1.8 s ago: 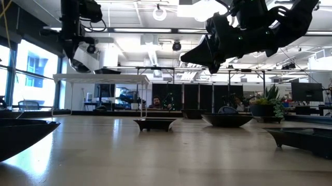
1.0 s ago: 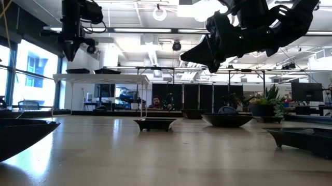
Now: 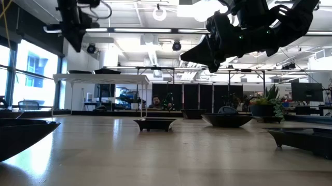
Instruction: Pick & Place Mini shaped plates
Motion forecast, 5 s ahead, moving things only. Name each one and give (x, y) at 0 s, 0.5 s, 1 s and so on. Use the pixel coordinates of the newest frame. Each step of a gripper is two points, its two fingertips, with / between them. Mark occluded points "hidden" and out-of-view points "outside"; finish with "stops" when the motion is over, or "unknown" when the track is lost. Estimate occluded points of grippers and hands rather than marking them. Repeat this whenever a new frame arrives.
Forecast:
robot's left gripper: (79, 52)/(79, 52) (99, 47)/(99, 47) (90, 67)/(90, 67) (85, 76)/(85, 76) (87, 77)/(87, 77) (86, 71)/(86, 71) (89, 72)/(89, 72) (87, 72)/(87, 72) (91, 60)/(91, 60) (110, 52)/(110, 52) (111, 53)/(111, 53)
robot's right gripper: (181, 57)/(181, 57) (182, 61)/(182, 61) (182, 62)/(182, 62) (183, 63)/(183, 63) (183, 63)/(183, 63) (183, 63)/(183, 63) (183, 63)/(183, 63) (183, 63)/(183, 63) (183, 63)/(183, 63) (187, 73)/(187, 74) (227, 83)/(227, 87)

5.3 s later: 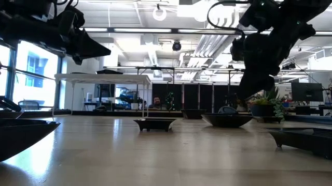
black oval mini dish: (227, 120) (227, 120) (225, 120) (188, 92) (146, 97) (103, 111) (102, 113) (101, 116) stops
robot's left gripper: (111, 52)/(111, 52) (110, 54)/(110, 54) (109, 60)/(109, 60) (107, 64)/(107, 64) (107, 65)/(107, 65) (105, 69)/(105, 69) (103, 73)/(103, 73) (99, 74)/(99, 74) (98, 98)/(97, 98) (99, 116)/(97, 117) (96, 115)/(96, 115)
robot's right gripper: (238, 94)/(239, 99) (228, 117)/(231, 121) (224, 118)/(225, 119) (196, 93)/(196, 93) (136, 93)/(136, 94) (111, 105)/(111, 105) (109, 95)/(112, 97) (152, 82)/(153, 83) (180, 70)/(180, 70) (183, 69)/(183, 69) (183, 71)/(183, 71)

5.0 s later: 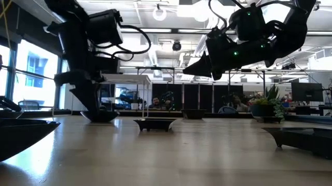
black oval mini dish: (100, 116) (110, 62) (95, 52) (85, 57) (81, 66) (81, 70) (81, 72) stops
robot's left gripper: (96, 115)/(96, 115) (106, 58)/(106, 58) (91, 44)/(91, 44) (85, 53)/(85, 53) (78, 65)/(78, 65) (81, 66)/(81, 66) (79, 69)/(79, 69) (80, 65)/(79, 66) (80, 60)/(80, 61) (99, 47)/(99, 47) (113, 50)/(113, 50)

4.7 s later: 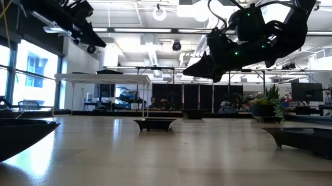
black square footed mini dish: (306, 142) (306, 142) (306, 142) (306, 142) (306, 142) (305, 141) (302, 141) (297, 140) stops
robot's left gripper: (106, 46)/(106, 46) (112, 54)/(112, 54) (108, 63)/(108, 63) (108, 63)/(108, 63) (108, 62)/(108, 62) (109, 61)/(109, 61) (109, 61)/(109, 61) (108, 61)/(108, 61) (108, 63)/(108, 63) stops
robot's right gripper: (183, 73)/(184, 73) (204, 72)/(204, 73) (261, 96)/(262, 98) (274, 74)/(267, 85) (289, 94)/(276, 105) (298, 122)/(285, 130) (298, 135)/(295, 137) (284, 121)/(282, 122) (237, 77)/(237, 78) (270, 100)/(267, 107) (286, 121)/(281, 128)

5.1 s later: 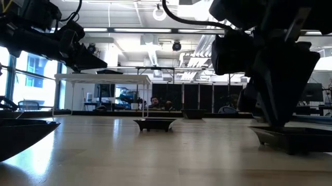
black square footed mini dish: (295, 140) (292, 135) (289, 130) (253, 101) (160, 84) (136, 110) (132, 115) stops
robot's left gripper: (107, 65)/(107, 65) (107, 65)/(107, 65) (107, 65)/(107, 65) (107, 65)/(107, 65) (107, 65)/(107, 65) (107, 65)/(107, 65) (107, 65)/(107, 65) (106, 72)/(106, 72) (121, 82)/(121, 82) (127, 104)/(126, 104) (125, 116)/(124, 117)
robot's right gripper: (283, 120)/(278, 127) (282, 128)/(278, 132) (276, 128)/(276, 128) (248, 89)/(248, 89) (166, 77)/(166, 77) (142, 104)/(142, 104) (137, 105)/(138, 105) (147, 87)/(147, 87) (177, 66)/(177, 66) (194, 59)/(194, 60) (196, 57)/(196, 57)

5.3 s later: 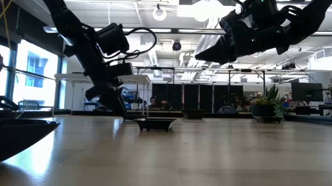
black square footed mini dish: (132, 117) (132, 117) (126, 114) (125, 115) (125, 117) (125, 117) (125, 117) (125, 117) (126, 99) (127, 82) (127, 71)
robot's left gripper: (126, 114)/(125, 116) (127, 113)/(125, 115) (128, 119)/(126, 121) (127, 115)/(125, 117) (126, 112)/(124, 115) (123, 114)/(122, 117) (125, 114)/(124, 115) (124, 116)/(123, 119) (122, 118)/(122, 119) (125, 98)/(125, 98) (129, 58)/(129, 58)

